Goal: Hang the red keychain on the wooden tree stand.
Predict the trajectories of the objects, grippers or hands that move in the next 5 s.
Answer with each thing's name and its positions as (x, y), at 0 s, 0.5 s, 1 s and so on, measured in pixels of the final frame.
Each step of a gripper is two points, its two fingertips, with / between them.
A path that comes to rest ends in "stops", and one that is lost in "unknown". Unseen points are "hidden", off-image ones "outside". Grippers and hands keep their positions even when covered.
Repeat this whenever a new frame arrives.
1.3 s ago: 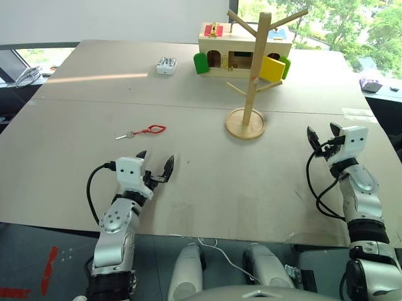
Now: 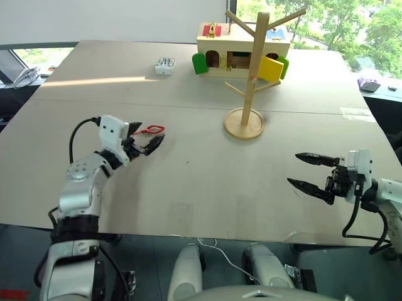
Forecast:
red keychain with key: (143, 132) (143, 132) (143, 132) (146, 131) (150, 129) (180, 119) (218, 107) (256, 95) (256, 88) (258, 91) (262, 94)
left gripper: (142, 122)/(165, 134) (139, 120)/(160, 133) (140, 123)/(159, 136) (145, 126)/(157, 135) (153, 129)/(155, 131) (182, 120)/(184, 122) (218, 109)/(221, 111) (254, 98)/(258, 100) (252, 88)/(255, 90) (255, 92)/(258, 94) (245, 87)/(267, 99)
right gripper: (287, 179)/(295, 155) (285, 181)/(292, 155) (284, 182)/(291, 153) (284, 179)/(292, 149) (284, 174)/(293, 145) (305, 158)/(314, 130) (331, 137)/(340, 111) (357, 117)/(366, 92) (352, 122)/(361, 97) (349, 123)/(359, 97) (346, 124)/(357, 99)

